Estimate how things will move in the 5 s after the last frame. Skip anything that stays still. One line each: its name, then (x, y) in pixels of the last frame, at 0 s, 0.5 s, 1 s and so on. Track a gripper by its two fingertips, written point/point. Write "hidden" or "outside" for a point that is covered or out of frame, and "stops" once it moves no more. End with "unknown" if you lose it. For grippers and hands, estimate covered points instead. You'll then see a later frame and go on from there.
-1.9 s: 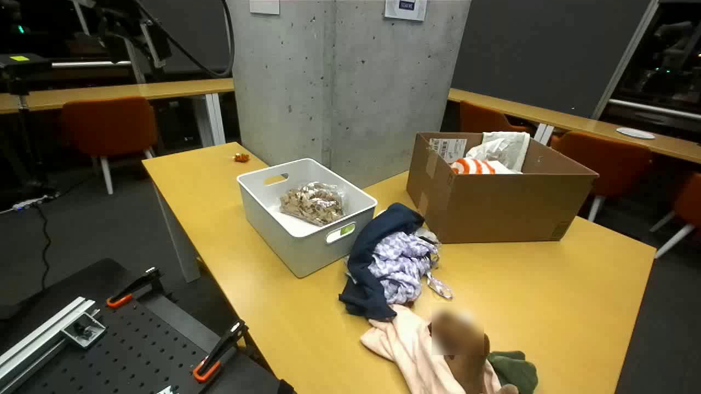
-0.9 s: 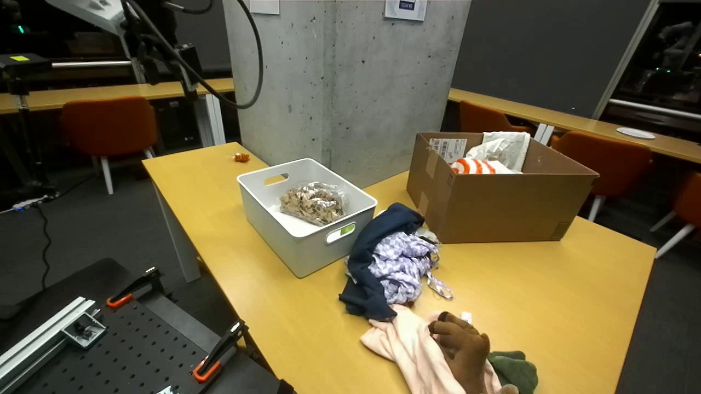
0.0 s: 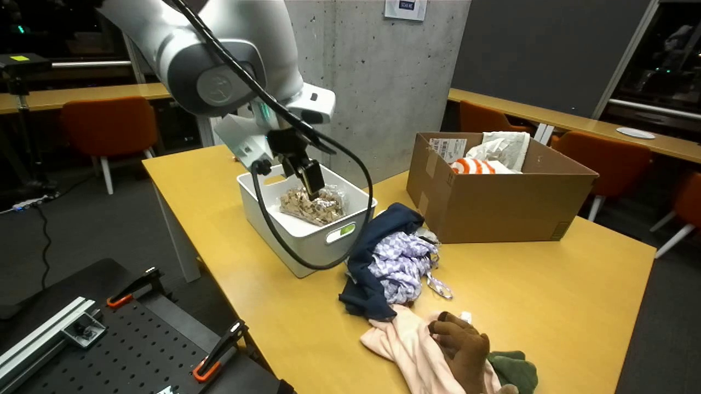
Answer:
pale pink cloth: (425, 357) (425, 357) (425, 357) (425, 357) (425, 357) (425, 357) (425, 357) (423, 354) (415, 341) (401, 320) (394, 318)
brown plush animal: (464, 353) (464, 353) (464, 353) (464, 353) (464, 353) (464, 353) (463, 353) (457, 350) (448, 339) (431, 326) (422, 327)
red plush radish with green leaves: (493, 362) (493, 362) (493, 362) (493, 362) (493, 362) (493, 362) (493, 362) (490, 361) (483, 354) (476, 346) (473, 345)
gripper: (314, 197)/(291, 176) (337, 246)/(320, 218) (351, 306)/(339, 269) (367, 352)/(360, 310) (376, 373)/(372, 332) (389, 367)/(385, 328) (386, 347)/(382, 318) (386, 331)/(385, 322) (378, 298)/(378, 295) (380, 261)/(379, 257) (387, 262)/(386, 259)

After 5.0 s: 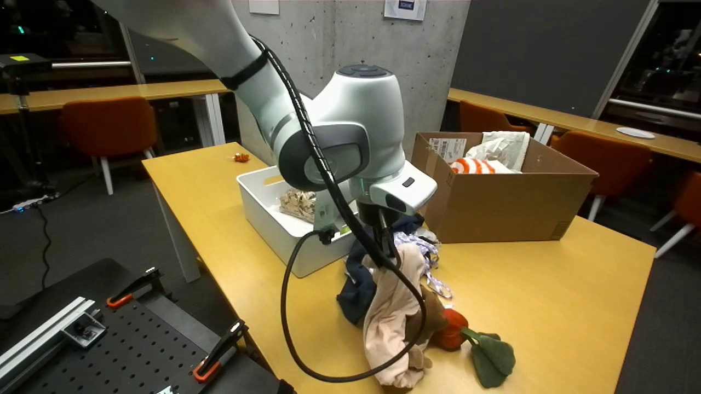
pale pink cloth: (394, 318) (403, 335) (410, 346) (412, 349) stops
brown plush animal: (422, 327) (419, 336) (419, 346) (419, 348) stops
gripper: (387, 262)/(386, 259) (408, 309)/(408, 305) (424, 358)/(423, 346) (423, 381)/(421, 342) (430, 374)/(426, 322) (406, 290)/(392, 253) (399, 304)/(383, 268) (409, 336)/(393, 297) (411, 368)/(394, 326) (403, 376)/(387, 336) (407, 365)/(388, 327)

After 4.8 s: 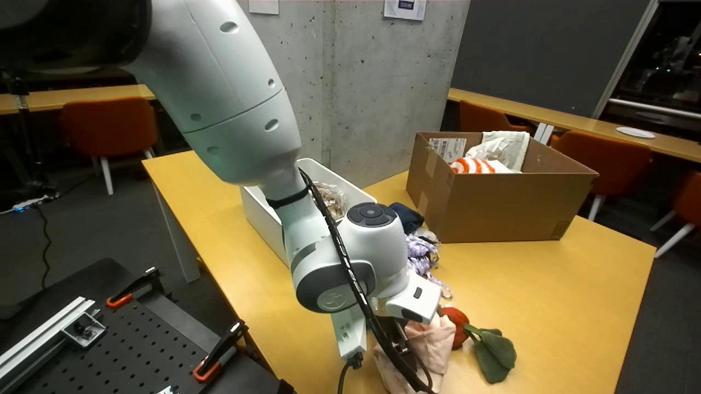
pale pink cloth: (413, 353) (414, 352) (414, 352) (414, 353) (415, 354) (416, 355) (419, 356) (422, 349) (420, 336) (416, 340) (416, 357)
brown plush animal: (416, 352) (417, 351) (417, 351) (418, 352) (419, 352) (420, 352) (424, 352) (428, 352) (426, 352) (422, 357) (420, 368)
red plush radish with green leaves: (474, 343) (474, 343) (474, 343) (476, 343) (479, 344) (482, 346) (493, 348) (500, 348) stops
gripper: (406, 369)/(388, 331) (416, 361)/(394, 323) (428, 350)/(403, 314) (422, 341)/(399, 309) (422, 360)/(400, 327) (425, 362)/(407, 335) (420, 349)/(415, 341) (425, 344)/(425, 344) (425, 303)/(425, 303) (421, 308)/(421, 308) (422, 344)/(422, 343)

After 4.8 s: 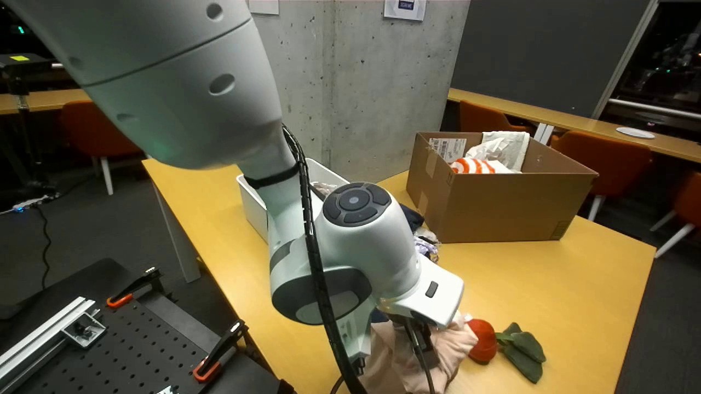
pale pink cloth: (416, 355) (415, 361) (413, 367) (410, 367) (410, 367) (412, 368) (411, 371) (411, 372) (411, 373) (412, 373) (423, 377)
brown plush animal: (421, 367) (419, 370) (417, 374) (414, 373) (414, 373) (414, 373) (414, 375) (414, 376) (414, 376) (414, 377) (424, 382)
gripper: (422, 331)/(422, 331) (424, 354)/(419, 339) (429, 373)/(416, 329) (411, 388)/(401, 335) (420, 387)/(411, 334) (415, 371)/(405, 324) (412, 393)/(402, 345) (411, 393)/(399, 348) (411, 389)/(402, 359) (409, 382)/(405, 365) (418, 389)/(413, 372)

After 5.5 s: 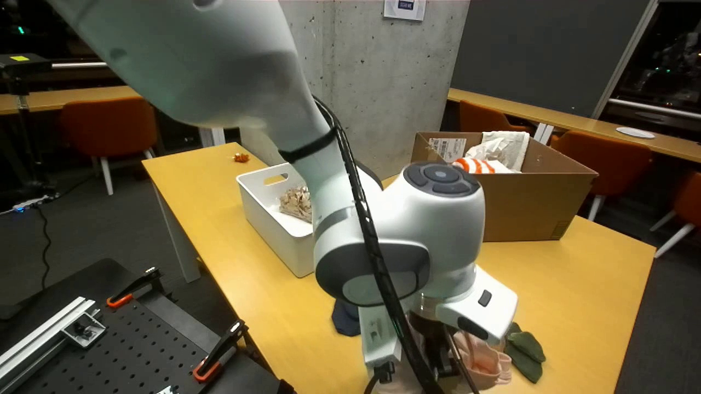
pale pink cloth: (440, 367) (423, 247) (379, 141) (352, 126) (332, 147) (322, 179) (310, 207) (306, 222) stops
brown plush animal: (439, 379) (429, 261) (386, 150) (358, 134) (334, 154) (323, 183) (317, 194) (297, 205) (287, 209) stops
gripper: (435, 370)/(429, 351) (433, 256)/(423, 242) (387, 150)/(377, 143) (360, 132)/(350, 127) (338, 152)/(329, 147) (327, 173)/(318, 169) (343, 165)/(321, 155) (369, 185)/(346, 169) (391, 239)/(370, 215) (392, 246)/(372, 221) (397, 240)/(378, 216)

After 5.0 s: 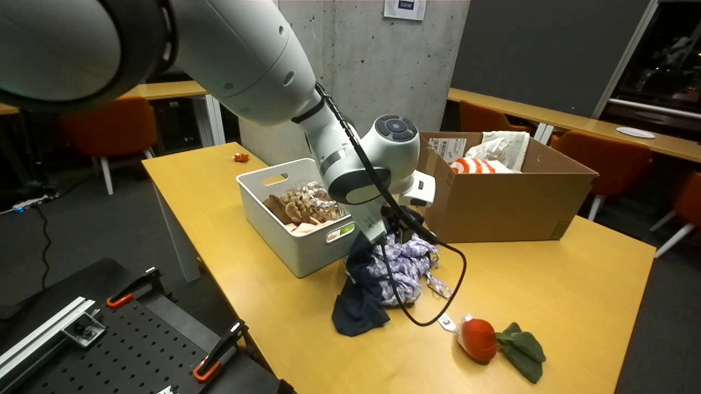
navy blue cloth: (370, 268) (370, 268) (370, 269) (370, 269) (371, 270) (374, 262) (380, 254) (389, 273) (403, 278) (411, 263) (432, 253)
purple and white patterned cloth: (403, 268) (403, 268) (403, 268) (403, 268) (403, 269) (403, 268) (405, 267) (406, 279) (409, 283) (421, 285) (430, 293)
gripper: (397, 240)/(378, 216) (395, 227)/(376, 205) (396, 236)/(379, 214) (396, 236)/(383, 220) (398, 230)/(395, 226) (400, 208)/(399, 207) (395, 174)/(394, 173) (428, 203)/(427, 201) (439, 225)/(438, 223) (452, 184)/(450, 183) (484, 192)/(482, 190)

